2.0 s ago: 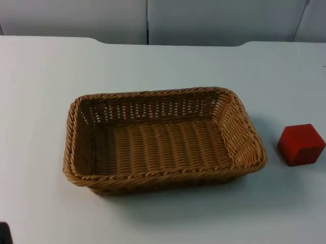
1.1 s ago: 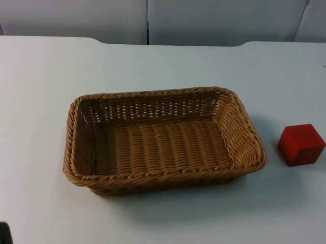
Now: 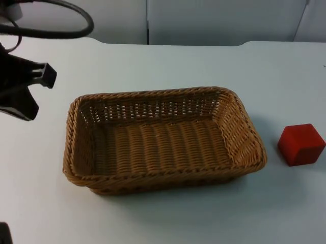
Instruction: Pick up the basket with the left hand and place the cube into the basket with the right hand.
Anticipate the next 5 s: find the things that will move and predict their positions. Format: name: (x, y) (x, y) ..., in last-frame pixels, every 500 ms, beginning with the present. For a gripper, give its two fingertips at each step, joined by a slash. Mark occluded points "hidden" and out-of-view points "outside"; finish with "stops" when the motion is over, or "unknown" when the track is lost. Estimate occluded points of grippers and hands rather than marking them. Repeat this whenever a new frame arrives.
brown wicker basket: (163, 141) (163, 141) (163, 141) (163, 141) (163, 149) (155, 109) (153, 101) (151, 97) stops
left gripper: (34, 116)/(27, 119) (58, 135)/(15, 139) (73, 142)/(33, 150) (87, 149)/(51, 159) (83, 149)/(65, 150) (74, 112)/(58, 112) (69, 108)/(51, 107) (66, 107)/(48, 106) stops

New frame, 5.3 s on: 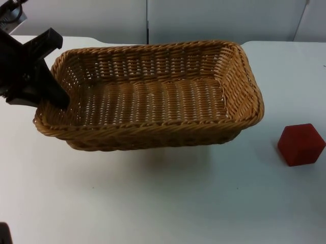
red cube: (301, 145) (301, 145) (301, 145) (301, 145) (301, 145) (301, 145) (301, 145) (300, 138) hidden (204, 1) (182, 55)
right gripper: outside outside (320, 115)/(325, 113) (302, 114)/(318, 111) (305, 119)/(321, 116) (301, 128)/(325, 126) (281, 139)/(325, 136) (279, 142)/(321, 135) outside outside (157, 84)/(195, 73)

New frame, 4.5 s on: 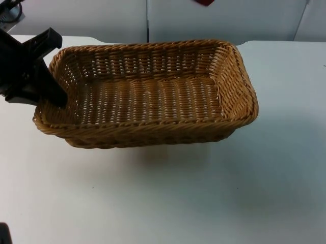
brown wicker basket: (147, 94) (147, 95) (146, 97) (145, 99) (144, 98) (146, 101) (157, 114) (167, 128) (171, 132) (171, 130) (171, 129)
red cube: (204, 1) (182, 55) (163, 88) (157, 95) (157, 95) (158, 98) (167, 112) (176, 126) (180, 130) stops
left gripper: (64, 104)/(46, 104) (64, 104)/(46, 104) (64, 105)/(46, 105) (64, 105)/(45, 105) (64, 105)/(45, 105) (66, 107)/(48, 107) (78, 119)/(61, 119) (90, 132)/(74, 131) (94, 120)/(73, 121) (92, 91)/(62, 96) outside
right gripper: outside (157, 84)/(195, 73) (146, 50)/(186, 51) outside outside outside outside outside outside outside outside

